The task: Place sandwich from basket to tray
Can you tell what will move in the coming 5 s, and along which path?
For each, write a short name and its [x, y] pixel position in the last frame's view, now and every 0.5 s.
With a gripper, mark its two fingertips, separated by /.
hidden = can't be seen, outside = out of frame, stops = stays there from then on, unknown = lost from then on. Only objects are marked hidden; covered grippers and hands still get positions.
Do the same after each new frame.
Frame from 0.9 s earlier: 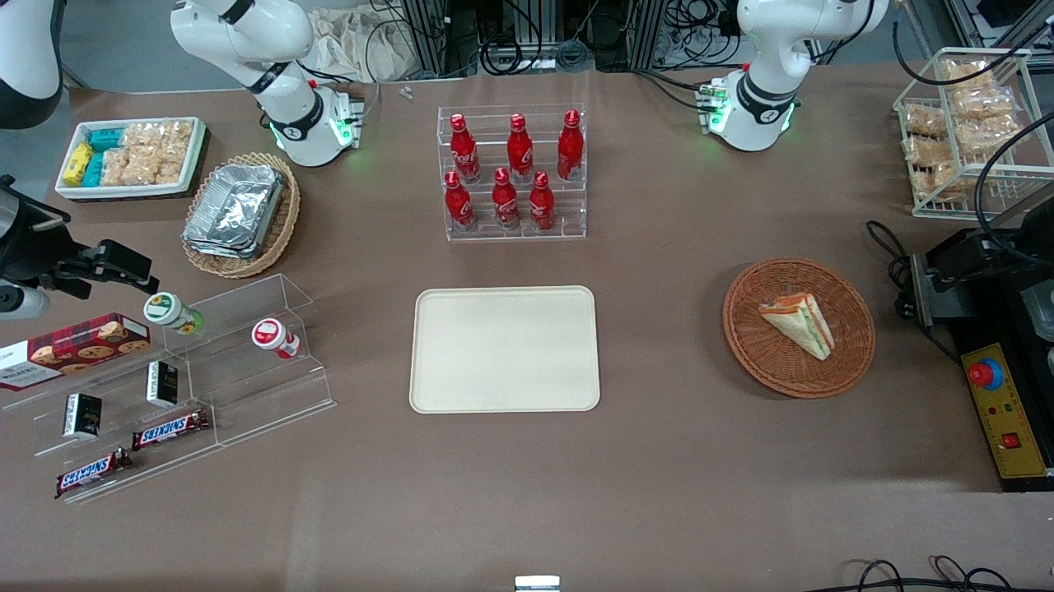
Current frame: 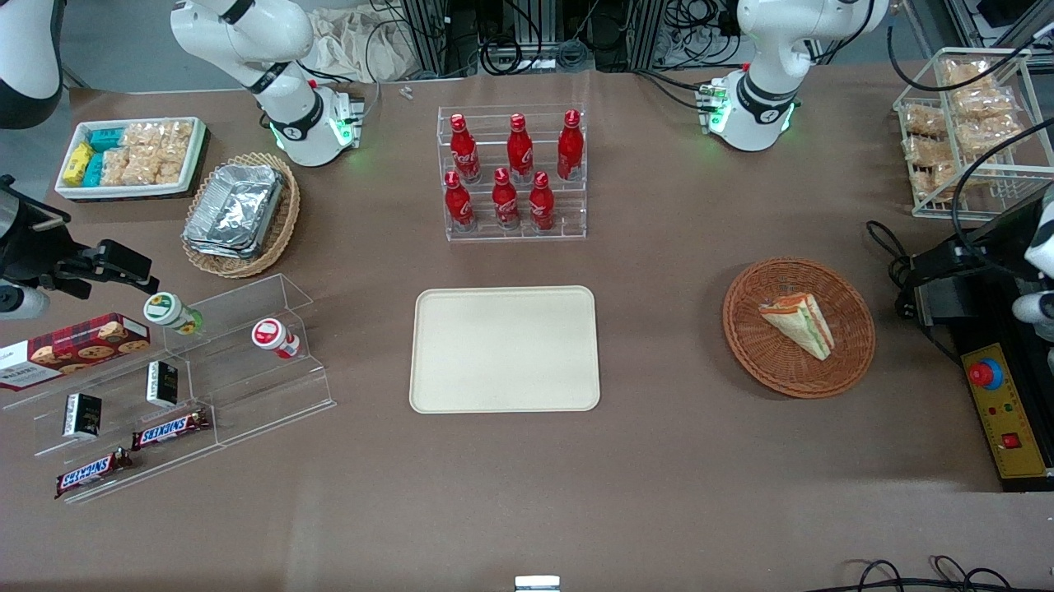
triangular sandwich: [800, 322] [800, 322] [800, 322] [800, 322] [800, 322] [798, 321] [794, 320] [789, 318] [731, 323] [642, 333] [605, 343]
right gripper: [917, 266]/[921, 285] [855, 291]/[858, 306] [814, 319]/[819, 332] [803, 323]/[810, 336] [792, 327]/[801, 339] [787, 324]/[795, 337] [786, 316]/[792, 331] [784, 308]/[789, 325] [725, 313]/[735, 323] [630, 329]/[652, 326] [593, 339]/[616, 338]

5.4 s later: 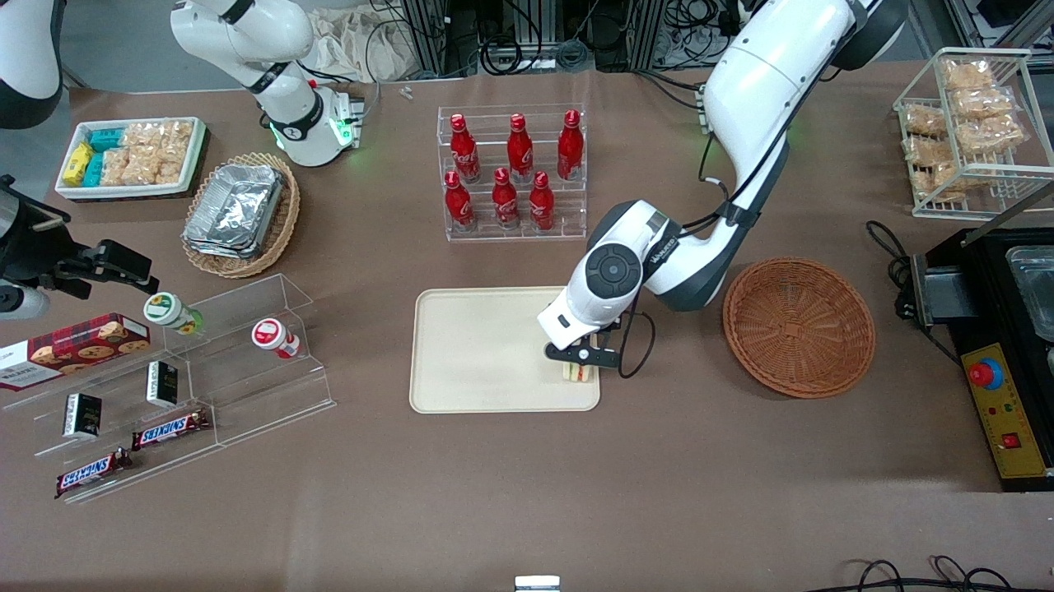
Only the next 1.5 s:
right gripper: [562, 349]/[585, 349] [601, 334]/[626, 334] [641, 319]/[668, 319] [664, 311]/[692, 311]

